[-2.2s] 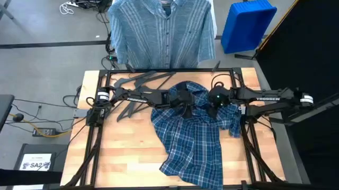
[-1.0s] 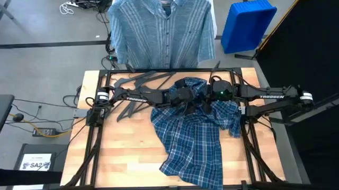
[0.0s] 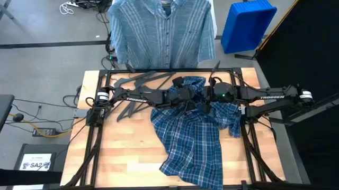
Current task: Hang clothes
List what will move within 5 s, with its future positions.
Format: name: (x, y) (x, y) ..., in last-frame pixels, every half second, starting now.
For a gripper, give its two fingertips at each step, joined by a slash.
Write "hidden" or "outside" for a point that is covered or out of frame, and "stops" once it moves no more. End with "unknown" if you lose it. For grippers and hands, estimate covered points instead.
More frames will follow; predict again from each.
blue plaid shirt: (194, 129) (194, 129) (194, 129) (194, 129) (193, 129) (193, 128) (193, 128) (192, 127) (191, 125) stops
left gripper: (194, 92)/(195, 95) (194, 89)/(195, 92) (193, 87)/(194, 90) (192, 85)/(193, 87) (191, 82)/(192, 84) (189, 80)/(190, 81) (189, 80)/(190, 81) (184, 80)/(185, 82) (179, 79)/(180, 81) (172, 78)/(173, 79) (168, 77)/(169, 79)
right gripper: (195, 93)/(195, 95) (195, 89)/(195, 91) (196, 85)/(196, 89) (199, 82)/(198, 87) (204, 82)/(202, 86) (210, 87)/(209, 92) (217, 91)/(215, 96) (222, 96)/(218, 100) (219, 97)/(216, 103) (213, 99)/(211, 105) (208, 99)/(207, 105)

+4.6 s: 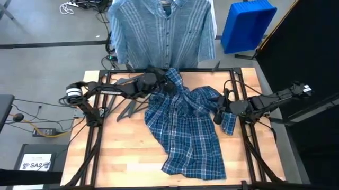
left gripper: (171, 77)/(172, 79) (167, 78)/(168, 79) (166, 78)/(167, 79) (161, 77)/(162, 79) (160, 77)/(162, 79) (160, 77)/(162, 79) (160, 77)/(162, 79) (160, 77)/(162, 79) (161, 77)/(162, 79) (161, 76)/(164, 80) (162, 76)/(165, 82)
right gripper: (211, 99)/(210, 106) (207, 99)/(207, 105) (203, 99)/(203, 105) (207, 96)/(206, 101) (204, 98)/(203, 105) (194, 101)/(194, 108) (190, 103)/(190, 110) (186, 102)/(184, 108) (185, 100)/(183, 105) (187, 98)/(186, 102) (189, 96)/(189, 100)

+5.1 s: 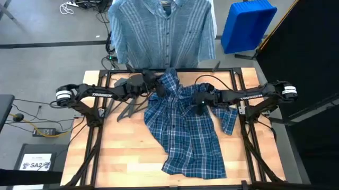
left gripper: (162, 75)/(165, 82) (156, 76)/(159, 82) (150, 77)/(154, 83) (145, 77)/(148, 83) (131, 78)/(135, 84) (124, 79)/(129, 85) (121, 80)/(128, 85) (119, 81)/(126, 84) (122, 81)/(126, 84) (126, 81)/(128, 82) (128, 80)/(130, 82)
right gripper: (190, 96)/(190, 99) (191, 95)/(191, 98) (193, 94)/(193, 97) (195, 94)/(195, 96) (195, 94)/(195, 96) (194, 93)/(194, 96) (194, 93)/(194, 96) (194, 93)/(194, 96) (194, 93)/(194, 96) (196, 92)/(196, 94) (201, 90)/(201, 92)

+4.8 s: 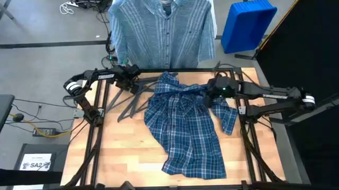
gray clothes hanger: (130, 89) (137, 86) (144, 83) (152, 81) (160, 81) (164, 80) (163, 75) (167, 79) (174, 82) stops
left gripper: (126, 81)/(128, 82) (131, 80)/(133, 81) (135, 79)/(137, 80) (141, 78)/(143, 79) (151, 77)/(153, 78) (159, 76)/(161, 77) (159, 71)/(161, 72) (164, 75)/(167, 76) (172, 78)/(174, 79) stops
right gripper: (200, 90)/(200, 92) (203, 90)/(203, 92) (206, 90)/(206, 92) (208, 88)/(208, 90) (208, 82)/(208, 84) (208, 80)/(208, 82) (207, 81)/(207, 83) (204, 78)/(204, 80) (197, 80)/(197, 82) (193, 85)/(193, 90) (201, 82)/(201, 94)

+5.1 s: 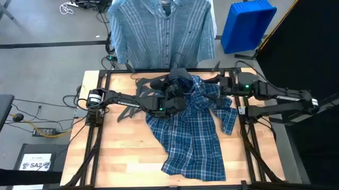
blue plaid shirt: (190, 123) (190, 123) (190, 124) (190, 125) (190, 124) (191, 123) (191, 122) (191, 122) (191, 122) (191, 120) (189, 113)
gray clothes hanger: (176, 83) (176, 83) (178, 88) (178, 89) (183, 84) (188, 78) (192, 74) (192, 73) (194, 72) (196, 71) (193, 68)
left gripper: (172, 79)/(174, 80) (173, 80)/(175, 81) (174, 85)/(176, 86) (175, 88)/(178, 89) (170, 89)/(174, 93) (164, 90)/(168, 96) (161, 87)/(165, 94) (169, 81)/(173, 88) (175, 78)/(177, 84) (174, 79)/(176, 83) (170, 81)/(172, 84)
right gripper: (203, 81)/(203, 95) (211, 84)/(209, 96) (206, 86)/(205, 96) (202, 88)/(202, 95) (206, 87)/(206, 92) (211, 84)/(211, 87) (214, 83)/(214, 85) (214, 82)/(214, 84) (217, 82)/(217, 84) (220, 81)/(220, 83) (216, 79)/(216, 81)

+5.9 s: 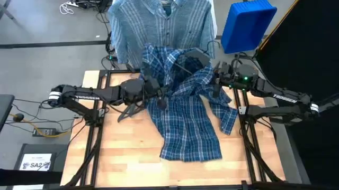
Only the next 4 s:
blue plaid shirt: (186, 99) (188, 82) (190, 64) (179, 74) (174, 60) (172, 42) (184, 33) (190, 29) (183, 35)
gray clothes hanger: (189, 62) (200, 52) (212, 42) (189, 56) (189, 35) (194, 11) hidden hidden (179, 9)
left gripper: (163, 83)/(165, 86) (169, 88)/(173, 97) (176, 93)/(182, 108) (182, 93)/(184, 105) (184, 79)/(186, 90) (184, 65)/(186, 77) (177, 66)/(180, 77) (176, 65)/(180, 76) (178, 60)/(181, 72)
right gripper: (210, 75)/(209, 78) (218, 72)/(217, 74) (226, 68)/(225, 70) (210, 66)/(210, 68) (212, 44)/(211, 46) (218, 22)/(217, 24) (225, 11)/(224, 13) (226, 8)/(225, 10) (211, 14)/(210, 16)

